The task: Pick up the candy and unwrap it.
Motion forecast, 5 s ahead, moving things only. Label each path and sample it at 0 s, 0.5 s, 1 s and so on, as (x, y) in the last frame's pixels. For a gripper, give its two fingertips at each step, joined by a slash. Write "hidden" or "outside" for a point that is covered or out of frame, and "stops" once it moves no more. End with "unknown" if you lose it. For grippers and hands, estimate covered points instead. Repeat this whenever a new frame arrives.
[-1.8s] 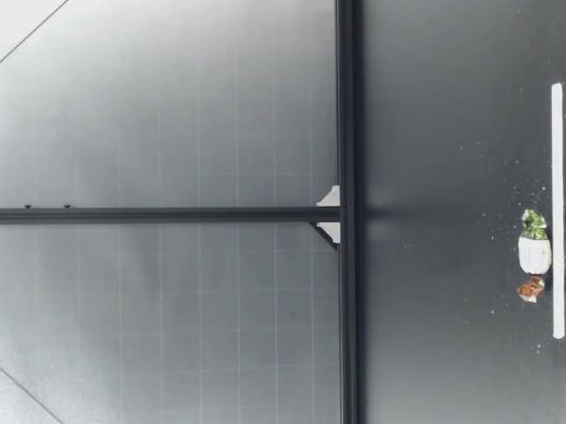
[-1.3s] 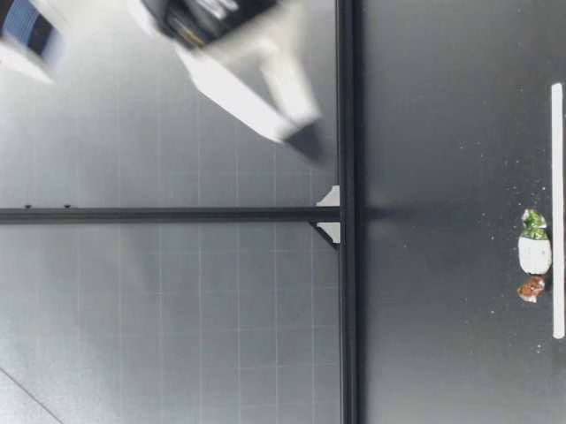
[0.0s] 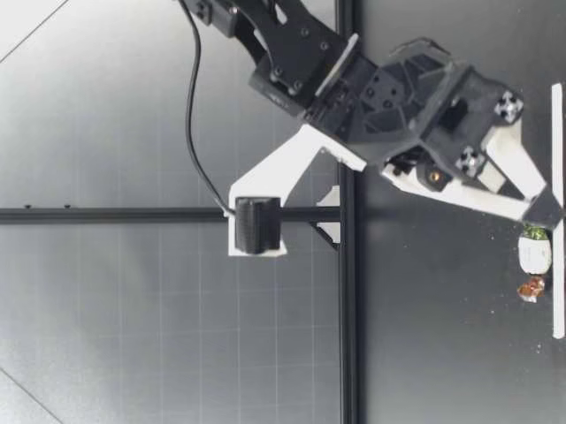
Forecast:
foil-wrapped candy: (534, 255) (427, 256) (319, 257) (247, 255) (229, 243) (228, 234) (221, 237) (225, 233) (213, 236) (214, 246) (220, 258)
robot's left gripper: outside outside outside (193, 328)/(182, 345) (209, 302)/(205, 305) (209, 299)/(195, 309) (219, 291)/(204, 297) (202, 302)/(202, 302) (201, 328)/(201, 328) (200, 339)/(200, 339) (200, 330)/(200, 330)
robot's right gripper: (520, 216)/(485, 208) (490, 204)/(489, 204) (293, 206)/(293, 205) (212, 197)/(212, 197) (211, 181)/(211, 181) (209, 179)/(209, 179) (202, 183)/(202, 183) (218, 176)/(218, 176) (202, 154)/(202, 154) (205, 152)/(205, 152) (197, 187)/(197, 187)

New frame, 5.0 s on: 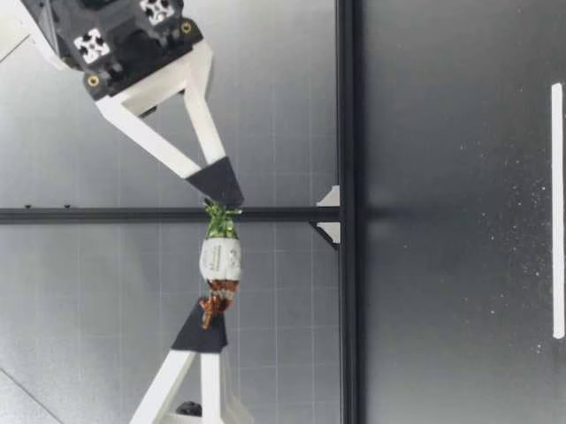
foil-wrapped candy: (220, 258) (216, 257) (212, 256) (210, 255) (213, 258) (215, 254) (230, 247) (215, 248) (191, 251) (182, 253) (189, 261)
robot's left gripper: (200, 330)/(200, 330) (232, 379)/(232, 383) (199, 336)/(197, 353) (202, 312)/(202, 318) (195, 330)/(195, 331) (192, 327)/(192, 328) (199, 318)/(200, 319) (161, 332)/(163, 333) (151, 336)/(153, 336) (151, 337)/(153, 337) (149, 341)/(151, 341)
robot's right gripper: (197, 187)/(197, 187) (186, 181)/(186, 181) (189, 182)/(189, 182) (188, 182)/(188, 182) (200, 175)/(200, 175) (203, 172)/(203, 172) (146, 169)/(182, 166) (54, 183)/(140, 202) (49, 204)/(149, 236) (67, 219)/(168, 250) (147, 237)/(159, 241)

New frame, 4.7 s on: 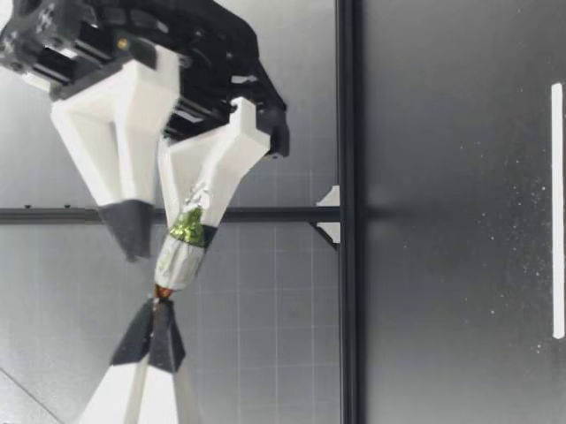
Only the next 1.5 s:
foil-wrapped candy: (182, 254) (194, 267) (199, 280) (198, 256)
robot's left gripper: (147, 339)/(149, 339) (159, 343)/(160, 344) (120, 345)/(218, 372) (256, 337)/(239, 339)
robot's right gripper: (95, 226)/(170, 247) (162, 240)/(162, 240) (153, 245)/(154, 245) (148, 220)/(148, 220)

